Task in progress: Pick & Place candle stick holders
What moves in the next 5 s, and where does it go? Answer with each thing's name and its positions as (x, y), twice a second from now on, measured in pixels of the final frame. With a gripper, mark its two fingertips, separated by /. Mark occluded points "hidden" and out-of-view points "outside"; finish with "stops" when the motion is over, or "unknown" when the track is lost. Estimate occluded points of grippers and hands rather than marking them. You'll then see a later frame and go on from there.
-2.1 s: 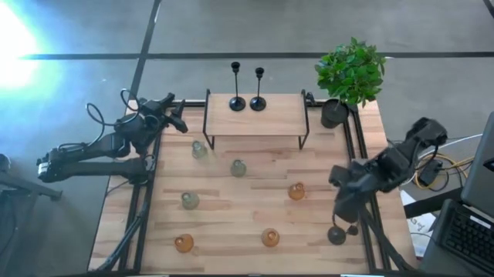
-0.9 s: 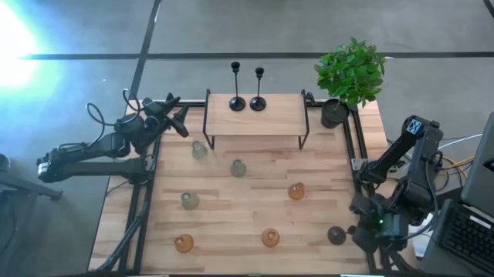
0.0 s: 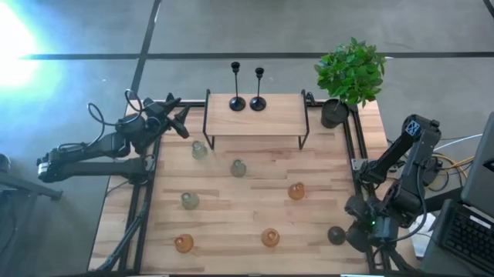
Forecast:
short black candlestick holder: (341, 234) (341, 234) (341, 234) (341, 234) (341, 234) (341, 234) (340, 235) (322, 210) (302, 188) (281, 176) (269, 168)
robot's left gripper: (181, 99)/(190, 105) (181, 99)/(190, 105) (181, 99)/(190, 105) (181, 99)/(190, 105) (181, 99)/(190, 105) (181, 99)/(190, 105) (182, 99)/(190, 105) (208, 114)/(211, 123) (239, 128)/(239, 139) (255, 142)/(254, 153) (264, 152)/(260, 162)
robot's right gripper: (353, 233)/(354, 230) (354, 233)/(355, 231) (356, 231)/(357, 229) (357, 228)/(358, 225) (356, 230)/(357, 226) (353, 233)/(355, 228) (351, 230)/(351, 230) (345, 204)/(345, 204) (319, 179)/(319, 178) (297, 166)/(296, 166) (281, 158)/(281, 157)

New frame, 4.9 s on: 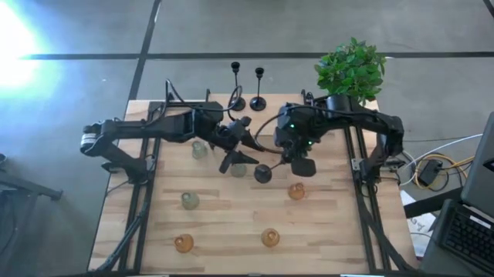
short black candlestick holder: (271, 169) (264, 166) (265, 163) (266, 159) (268, 156) (269, 150) (270, 143) (269, 137) stops
robot's left gripper: (263, 151)/(259, 161) (265, 157)/(261, 167) (266, 161)/(263, 170) (266, 166)/(266, 166) (269, 161)/(269, 161) (271, 157)/(271, 157) (273, 146)/(273, 146) (273, 141)/(273, 141) stops
robot's right gripper: (284, 159)/(284, 159) (278, 155)/(278, 155) (279, 155)/(279, 154) (279, 155)/(279, 155) (280, 145)/(280, 142) (305, 124)/(304, 119) (303, 124)/(303, 119) (290, 126)/(290, 121) (279, 130)/(279, 125) (271, 131)/(271, 126) (268, 129)/(268, 125)

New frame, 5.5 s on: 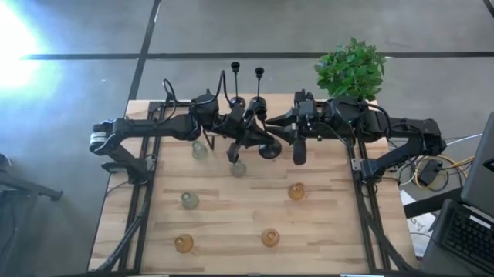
short black candlestick holder: (267, 135) (272, 132) (277, 129) (282, 123) (286, 103) (282, 94) stops
robot's left gripper: (273, 139)/(273, 139) (273, 140)/(273, 140) (273, 137)/(273, 139) (238, 94)/(241, 105) (203, 80)/(210, 88) (198, 78)/(206, 86) stops
robot's right gripper: (267, 127)/(267, 122) (264, 128)/(264, 125) (264, 125)/(264, 125) (277, 118)/(277, 118) (286, 93)/(286, 93) (283, 84)/(283, 84) (281, 83)/(281, 83) (281, 84)/(281, 84) (281, 84)/(281, 84) (280, 87)/(281, 86) (278, 89)/(280, 87)

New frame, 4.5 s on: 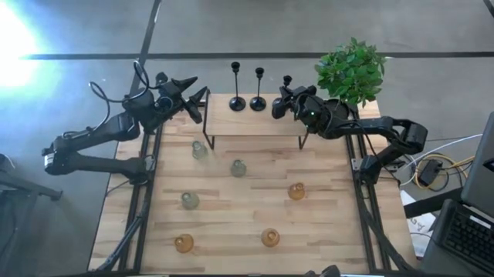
robot's right gripper: (280, 87)/(281, 86) (278, 89)/(280, 87) (276, 91)/(282, 87) (283, 96)/(290, 92) (290, 113)/(294, 108) (294, 138)/(295, 131) (312, 162)/(314, 157) (307, 185)/(308, 181) (303, 196)/(303, 191) (297, 195)/(298, 190) (292, 187)/(293, 182)

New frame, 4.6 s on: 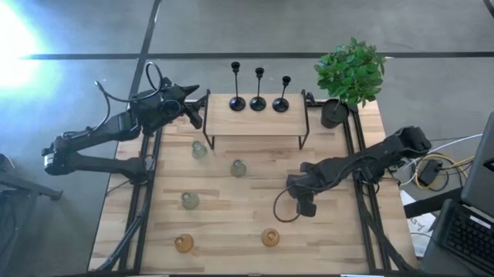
amber glass candle holder: hidden hidden (295, 188) (295, 187) (293, 181) (291, 164) (291, 141) (292, 118) (294, 116) (294, 114) (294, 112)
robot's right gripper: (298, 197)/(298, 192) (295, 187)/(296, 182) (297, 189)/(297, 184) (296, 185)/(297, 183) (294, 181)/(294, 180) (293, 140)/(293, 139) (299, 112)/(299, 112) (297, 113)/(297, 112) (299, 110)/(299, 110) (297, 109)/(297, 108) (295, 106)/(295, 106)

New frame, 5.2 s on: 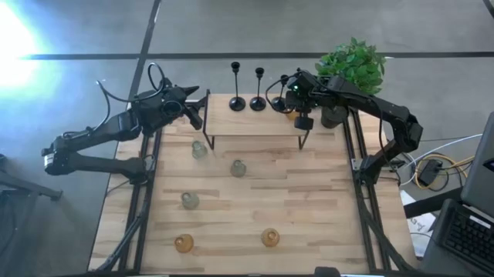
robot's right gripper: (295, 106)/(295, 106) (296, 106)/(296, 106) (297, 107)/(297, 107) (296, 109)/(297, 105) (295, 109)/(296, 102) (294, 111)/(295, 103) (296, 109)/(297, 101) (294, 114)/(296, 106) (278, 132)/(279, 125) (256, 157)/(256, 152) (243, 167)/(243, 164)

